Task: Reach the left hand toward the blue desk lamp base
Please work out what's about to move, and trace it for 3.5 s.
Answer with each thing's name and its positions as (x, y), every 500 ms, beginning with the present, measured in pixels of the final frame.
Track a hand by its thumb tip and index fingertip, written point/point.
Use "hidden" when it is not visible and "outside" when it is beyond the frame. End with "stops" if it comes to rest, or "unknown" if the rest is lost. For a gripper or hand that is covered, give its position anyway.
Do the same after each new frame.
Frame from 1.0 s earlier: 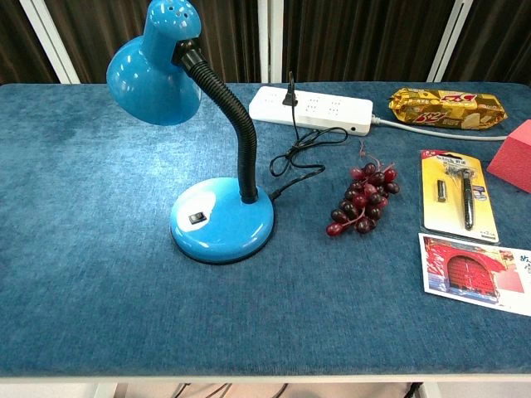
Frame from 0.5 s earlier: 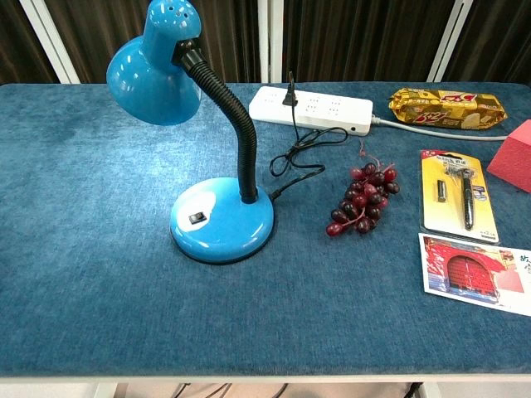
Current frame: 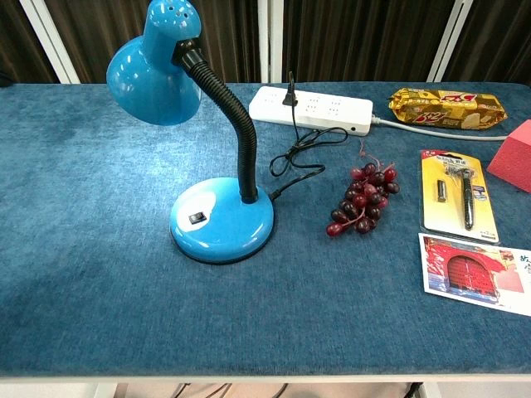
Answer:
left robot hand: outside (108, 238)/(165, 169) (134, 253)/(188, 195) (141, 265)/(194, 216) (144, 265)/(198, 217) (149, 265)/(202, 217) (80, 205)/(124, 148) outside

